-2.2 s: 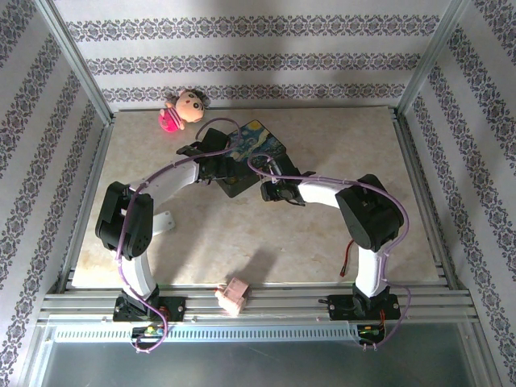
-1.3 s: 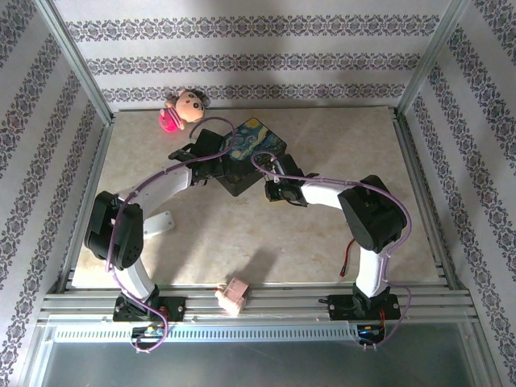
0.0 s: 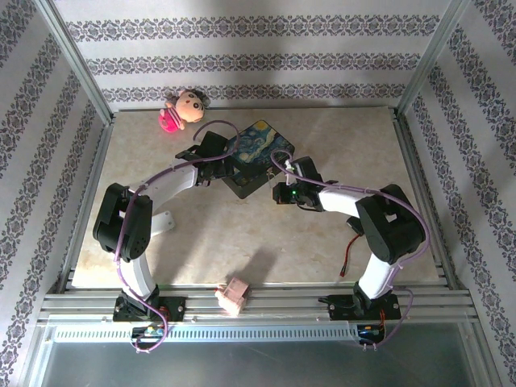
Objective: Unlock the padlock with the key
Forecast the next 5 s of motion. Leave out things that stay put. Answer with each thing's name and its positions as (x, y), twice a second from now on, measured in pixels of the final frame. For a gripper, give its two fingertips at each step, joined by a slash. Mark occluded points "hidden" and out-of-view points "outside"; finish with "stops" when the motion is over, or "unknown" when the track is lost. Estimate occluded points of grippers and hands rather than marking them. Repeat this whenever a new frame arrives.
brass padlock: (272, 182) (273, 184) (274, 181) (275, 178) (276, 176) (275, 174) (278, 170) (274, 172) (265, 183) (266, 189) (268, 188)
robot's left gripper: (197, 172)/(224, 168) (198, 173)/(224, 168) (199, 176)/(225, 170) (201, 177)/(227, 170) (203, 178)/(229, 171) (205, 178)/(229, 172) (202, 187)/(223, 182) (196, 166)/(223, 158) (217, 154)/(236, 149) (243, 167)/(246, 167) (244, 168)/(244, 168)
robot's right gripper: (274, 194)/(275, 194) (273, 192)/(274, 192) (272, 189)/(273, 190) (273, 185)/(274, 186) (274, 182)/(275, 183) (273, 177)/(274, 178) (278, 171)/(278, 172) (272, 176)/(273, 176) (260, 190)/(260, 191) (263, 195)/(263, 196) (267, 194)/(268, 195)

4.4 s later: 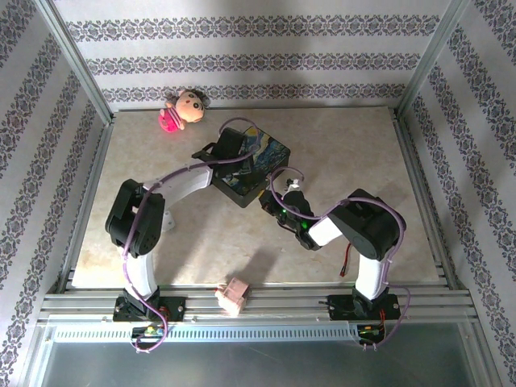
Starry Night tin box: (250, 165) (251, 165) (251, 165) (250, 165) (249, 164) (248, 164) (248, 164) (256, 170) (265, 175) (258, 172) (258, 172)
brass padlock: (265, 189) (267, 188) (269, 187) (269, 185) (269, 182) (270, 179) (270, 176) (279, 183) (287, 188) (278, 189) (277, 189)
small metal key: hidden hidden hidden hidden hidden hidden (266, 185) (275, 191) (282, 198) (272, 198) (271, 199)
robot's left gripper: (241, 163)/(249, 162) (244, 168)/(244, 168) (244, 168)/(244, 167) (244, 167)/(244, 167) (242, 168)/(242, 168) (242, 168)/(242, 168) (241, 168)/(241, 168) (243, 169)/(243, 169) (249, 174)/(249, 174) (240, 171)/(240, 171) (240, 171)/(240, 171)
robot's right gripper: (261, 194)/(262, 194) (267, 195)/(268, 195) (267, 191)/(267, 191) (268, 187)/(268, 188) (268, 186)/(268, 187) (268, 186)/(269, 187) (270, 178)/(270, 178) (273, 180)/(274, 180) (288, 191)/(289, 193) (295, 187)/(297, 190) (283, 182)/(286, 187)

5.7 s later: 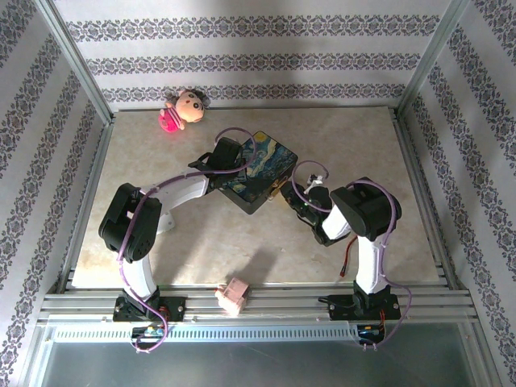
Starry Night tin box: (257, 172) (256, 171) (255, 171) (253, 170) (248, 167) (243, 165) stops
brass padlock: (277, 189) (278, 187) (279, 184) (283, 183) (294, 184) (306, 185) (321, 201) (317, 203) (311, 202) stops
small metal key: (270, 199) (271, 196) (273, 193) (277, 192) (289, 195) (301, 197) (318, 212) (316, 213) (310, 212) (305, 213) (305, 213)
robot's left gripper: (239, 171)/(239, 171) (237, 170)/(237, 170) (237, 170)/(237, 170) (236, 170)/(236, 170) (231, 169)/(231, 169) (218, 154)/(226, 153) (192, 157)/(218, 147) (198, 185)/(221, 173) (204, 185)/(224, 174) (206, 181)/(225, 170) (209, 178)/(224, 170)
robot's right gripper: (282, 184)/(284, 187) (280, 178)/(282, 181) (281, 178)/(281, 178) (287, 175)/(287, 175) (298, 182)/(298, 182) (306, 178)/(306, 178) (324, 193)/(324, 193) (318, 192)/(318, 192) (308, 193)/(312, 193) (291, 169)/(304, 170) (273, 148)/(285, 150)

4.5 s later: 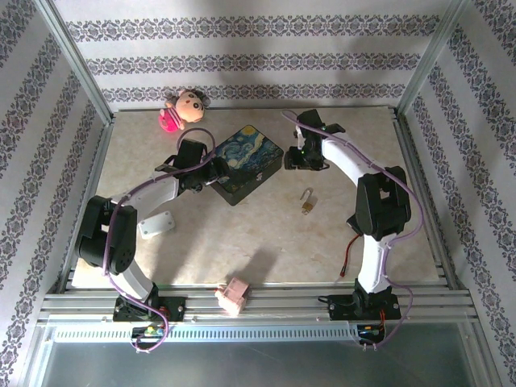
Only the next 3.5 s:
robot's left gripper: (206, 181)/(225, 170) (210, 178)/(224, 170) (212, 168)/(226, 161) (212, 166)/(228, 158) (180, 163)/(203, 152) (137, 189)/(166, 181) (141, 186)/(169, 182) (157, 177)/(183, 179)
robot's right gripper: (290, 167)/(303, 168) (273, 148)/(285, 149) (279, 159)/(287, 160) (278, 172)/(289, 174) (302, 175)/(322, 180) (334, 185)/(364, 188) (342, 179)/(371, 183) (335, 181)/(363, 182)

